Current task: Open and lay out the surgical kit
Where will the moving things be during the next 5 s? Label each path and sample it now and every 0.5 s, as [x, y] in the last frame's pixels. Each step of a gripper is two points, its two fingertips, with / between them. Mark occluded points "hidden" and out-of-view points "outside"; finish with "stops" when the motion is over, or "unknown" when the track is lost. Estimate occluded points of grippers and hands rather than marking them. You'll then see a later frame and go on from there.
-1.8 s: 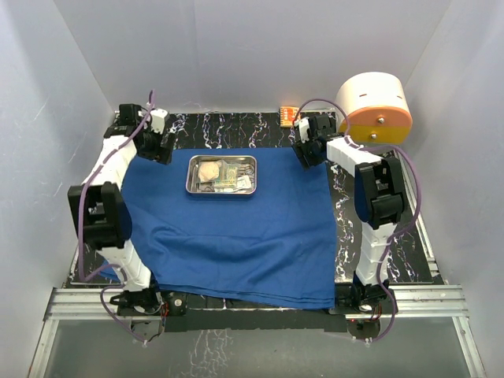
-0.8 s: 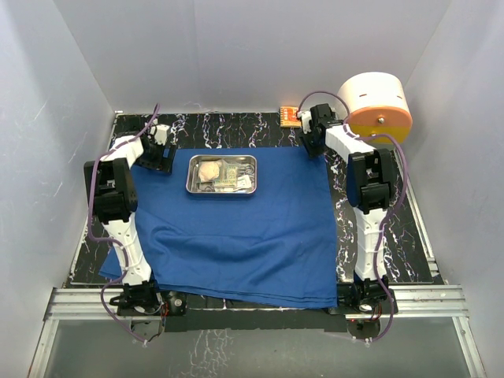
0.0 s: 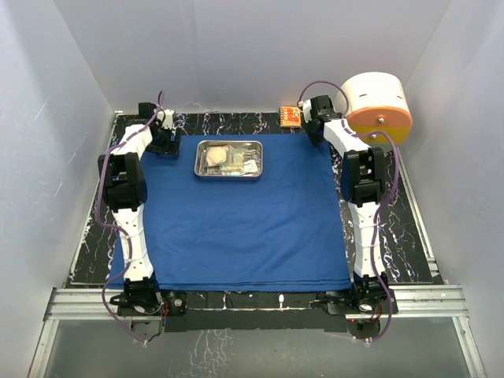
robot's left gripper: [159, 154]/[177, 157] [159, 151]/[178, 154] [157, 151]/[178, 154] [157, 152]/[179, 155] [154, 150]/[177, 155] [146, 157]/[170, 169] [147, 204]/[167, 222] [147, 225]/[164, 244] [144, 230]/[161, 248] [141, 233]/[157, 251] [224, 194]/[231, 220]
robot's right gripper: [316, 145]/[319, 144] [316, 144]/[320, 142] [316, 144]/[322, 141] [316, 144]/[322, 141] [311, 147]/[321, 141] [304, 170]/[316, 159] [317, 231]/[325, 217] [326, 248]/[331, 235] [328, 249]/[335, 236] [335, 252]/[341, 239] [322, 227]/[331, 217]

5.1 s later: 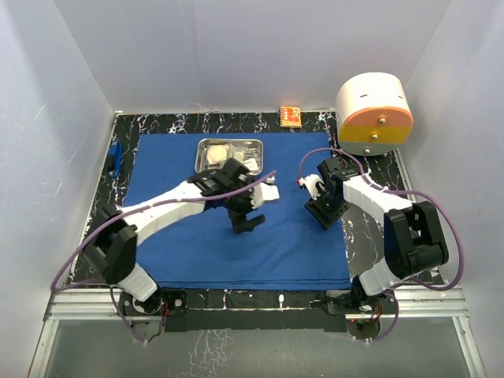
robot's left gripper: [248, 205]/[252, 230] [281, 230]/[281, 255] [284, 238]/[282, 263] [309, 230]/[307, 255] [309, 237]/[308, 261] [314, 249]/[312, 274] [307, 225]/[307, 253] [226, 158]/[243, 179] [166, 149]/[189, 154] [157, 152]/[179, 153] [156, 151]/[178, 153]
robot's right gripper: [325, 228]/[334, 219] [335, 238]/[343, 230] [345, 239]/[353, 231] [327, 212]/[336, 206] [328, 221]/[335, 216] [339, 227]/[348, 220] [326, 191]/[335, 186] [309, 172]/[318, 167] [306, 167]/[315, 162] [302, 159]/[311, 155] [301, 150]/[309, 146]

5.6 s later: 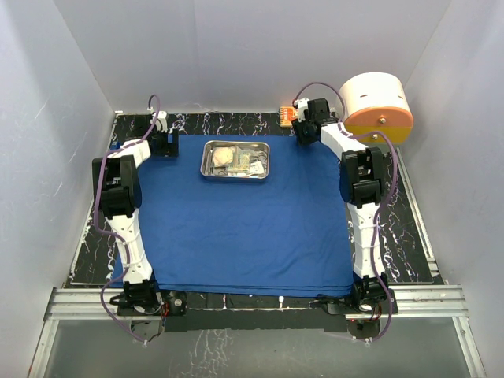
robot's left gripper: [155, 152]/[177, 153] [155, 153]/[177, 154] [154, 153]/[177, 153] [154, 151]/[176, 152] [154, 151]/[176, 152] [156, 151]/[178, 153] [141, 143]/[167, 149] [126, 214]/[151, 225] [118, 243]/[143, 253] [109, 261]/[133, 272] [100, 273]/[124, 286]
robot's right gripper: [300, 144]/[306, 142] [299, 142]/[305, 140] [299, 140]/[304, 137] [298, 138]/[304, 135] [298, 137]/[304, 134] [298, 141]/[309, 135] [292, 133]/[308, 123] [298, 180]/[313, 168] [300, 205]/[314, 196] [299, 208]/[312, 199] [301, 208]/[312, 200]

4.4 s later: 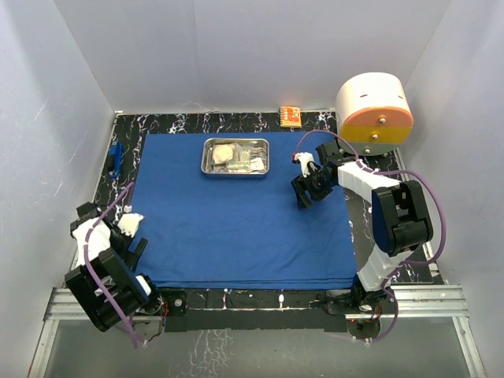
steel tray with surgical supplies: [235, 158] [235, 158] [235, 158] [235, 158] [235, 158] [235, 158] [235, 158] [235, 158] [235, 158] [233, 161] [218, 167]
clear packet of beige gauze: [224, 154] [224, 154] [224, 154] [224, 154] [224, 154] [224, 154] [224, 154] [224, 154] [224, 154] [222, 156] [207, 162]
robot's left gripper: [110, 260]/[134, 270] [101, 271]/[125, 284] [83, 243]/[107, 258] [144, 193]/[166, 202] [163, 191]/[184, 199] [156, 200]/[178, 209] [158, 178]/[180, 188] [193, 151]/[205, 154] [205, 155]/[209, 156] [204, 158]/[206, 158] [185, 164]/[186, 164]
robot's right gripper: [299, 208]/[311, 199] [301, 209]/[312, 200] [302, 208]/[314, 200] [296, 228]/[304, 216] [302, 247]/[306, 232] [315, 250]/[318, 235] [305, 221]/[311, 207] [301, 198]/[311, 186] [305, 197]/[316, 187] stops

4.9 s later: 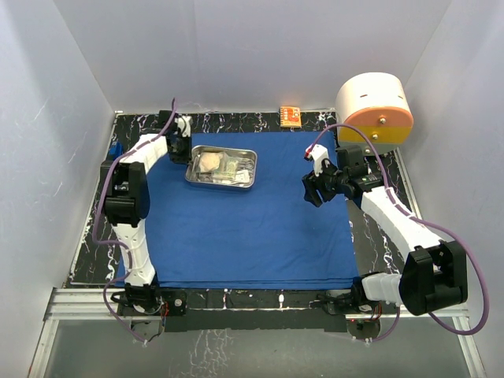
steel tray with surgical supplies: [221, 167] [195, 166] [194, 167] [193, 171] stops
clear packet of beige gauze: [210, 162] [184, 162] [183, 163] [183, 166] [183, 167] [183, 167] [183, 167] [183, 169] [182, 169] [187, 164] [225, 174]
robot's left gripper: [190, 164]/[192, 164] [164, 166]/[166, 166] [163, 167]/[165, 167] [162, 171]/[165, 171] [154, 167]/[169, 167] [174, 150]/[190, 153] [188, 166]/[201, 169] [189, 170]/[194, 172] [188, 168]/[190, 169] [196, 158]/[197, 158] [232, 167]/[232, 168]
robot's right gripper: [305, 197]/[316, 187] [308, 198]/[320, 187] [311, 196]/[327, 182] [311, 196]/[329, 181] [308, 194]/[327, 180] [304, 193]/[320, 181] [304, 193]/[320, 181] [303, 194]/[319, 182] [305, 195]/[320, 183] [292, 180]/[305, 167] [263, 168]/[270, 151]

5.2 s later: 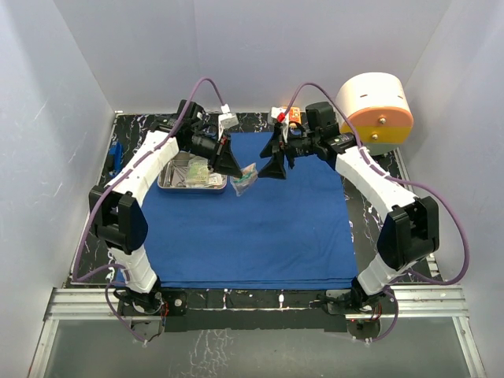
clear packet of beige gauze: [244, 180] [249, 185] [277, 203] [310, 223] [326, 235] [329, 239] stops
robot's left gripper: [243, 175]/[243, 175] [250, 182]/[250, 182] [247, 179]/[249, 186] [240, 177]/[246, 187] [239, 177]/[245, 187] [238, 176]/[245, 187] [237, 175]/[245, 186] [235, 178]/[243, 189] [231, 178]/[241, 190] stops
robot's right gripper: [257, 174]/[259, 156] [256, 178]/[256, 174] [271, 195]/[271, 194] [317, 213]/[318, 212] [324, 226]/[324, 225] [335, 227]/[337, 227] [333, 227]/[343, 227] [331, 222]/[342, 211] [325, 242]/[331, 224] [326, 239]/[330, 231] [324, 241]/[329, 235]

